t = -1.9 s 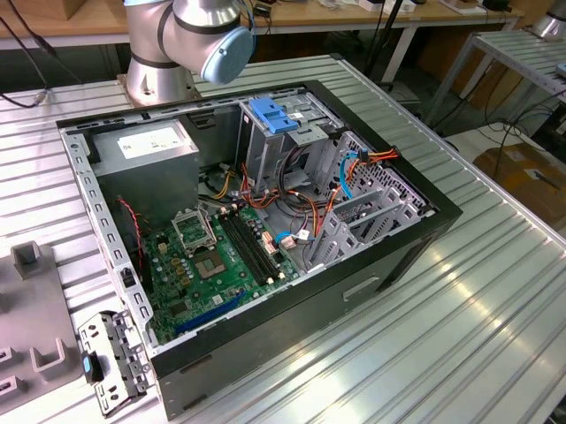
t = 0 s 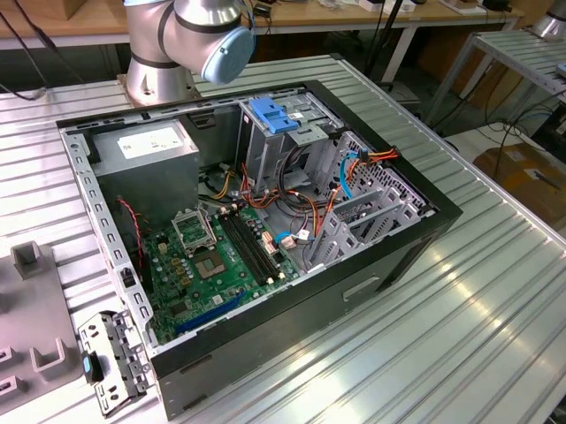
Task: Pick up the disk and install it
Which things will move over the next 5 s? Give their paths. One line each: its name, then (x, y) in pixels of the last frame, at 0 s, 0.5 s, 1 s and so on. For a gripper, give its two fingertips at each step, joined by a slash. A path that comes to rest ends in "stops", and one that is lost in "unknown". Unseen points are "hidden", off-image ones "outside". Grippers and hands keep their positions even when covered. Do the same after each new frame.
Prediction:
hard disk in blue caddy: hidden hidden hidden hidden hidden hidden hidden (6, 137) (10, 127) (11, 122) (13, 119)

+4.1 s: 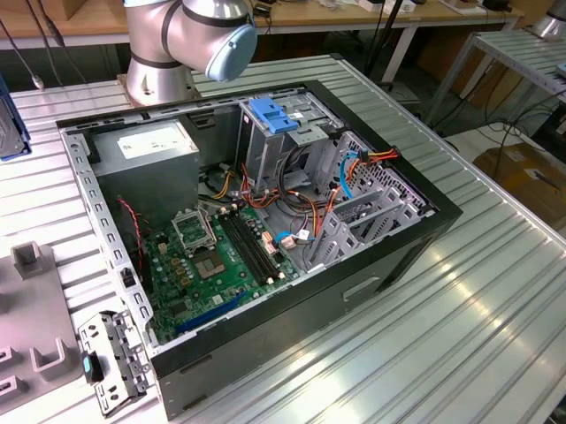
hard disk in blue caddy: (11, 125) (12, 122) (13, 118) (14, 115) (15, 112) (16, 109) (18, 105) (19, 98) (23, 88) (32, 79) (47, 75)

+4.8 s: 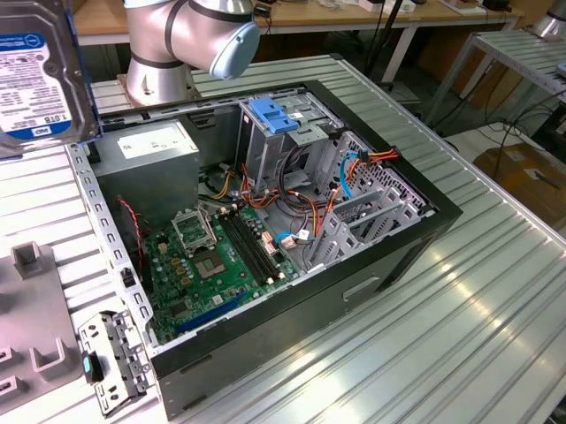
hard disk in blue caddy: (40, 77) (59, 73) (76, 70) (91, 69) (107, 67) (113, 67) (121, 71) (134, 80) (153, 80) (173, 78) (184, 76)
gripper: outside outside (37, 33)/(42, 47) (64, 31)/(70, 44) (68, 31)/(74, 43) (72, 30)/(79, 43) (82, 34)/(89, 47) (95, 43)/(103, 56) (125, 46)/(133, 58) (146, 44)/(155, 56) (151, 43)/(161, 55)

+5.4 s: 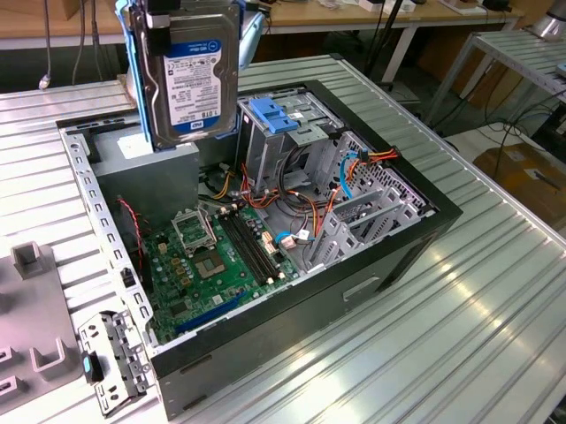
hard disk in blue caddy: (187, 75) (190, 74) (194, 74) (196, 74) (199, 74) (202, 75) (204, 75) (207, 77) (212, 82) (220, 88) (235, 97)
gripper: (154, 43)/(164, 54) (160, 42)/(169, 54) (162, 42)/(172, 53) (165, 41)/(174, 53) (168, 41)/(178, 52) (171, 41)/(181, 52) (173, 42)/(183, 54) (175, 45)/(186, 57) (179, 49)/(190, 61) (187, 55)/(198, 68) (200, 62)/(212, 75)

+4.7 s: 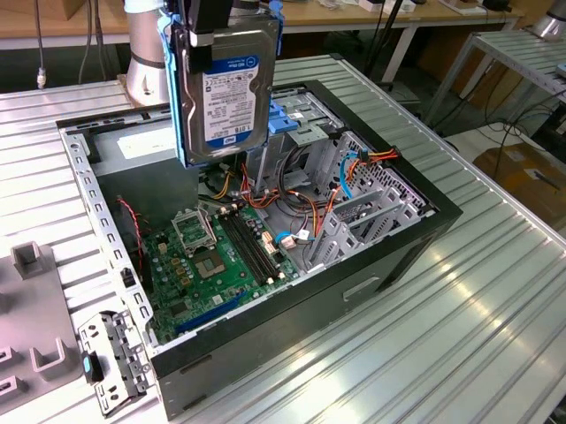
hard disk in blue caddy: (224, 91) (243, 101) (266, 112) (289, 123) (309, 131) (327, 136) (344, 138) (350, 139) (356, 140) (362, 141) (368, 144)
gripper: (192, 58)/(204, 71) (209, 67)/(222, 80) (234, 78)/(248, 91) (259, 89)/(275, 102) (281, 97)/(298, 110) (309, 106)/(327, 119) (321, 105)/(339, 119) (322, 105)/(340, 121) (332, 109)/(351, 125) (343, 109)/(361, 124) (355, 113)/(373, 128)

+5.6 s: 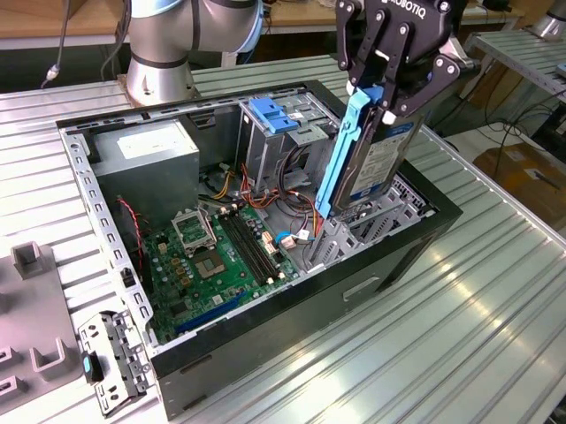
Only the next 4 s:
hard disk in blue caddy: (373, 151) (377, 153) (381, 154) stops
gripper: (358, 121)/(376, 137) (362, 123)/(381, 138) (370, 125)/(388, 140) (377, 126)/(394, 140) (378, 127)/(395, 141) (376, 127)/(393, 141) (377, 127)/(394, 141) (375, 128)/(392, 142) (373, 130)/(390, 144)

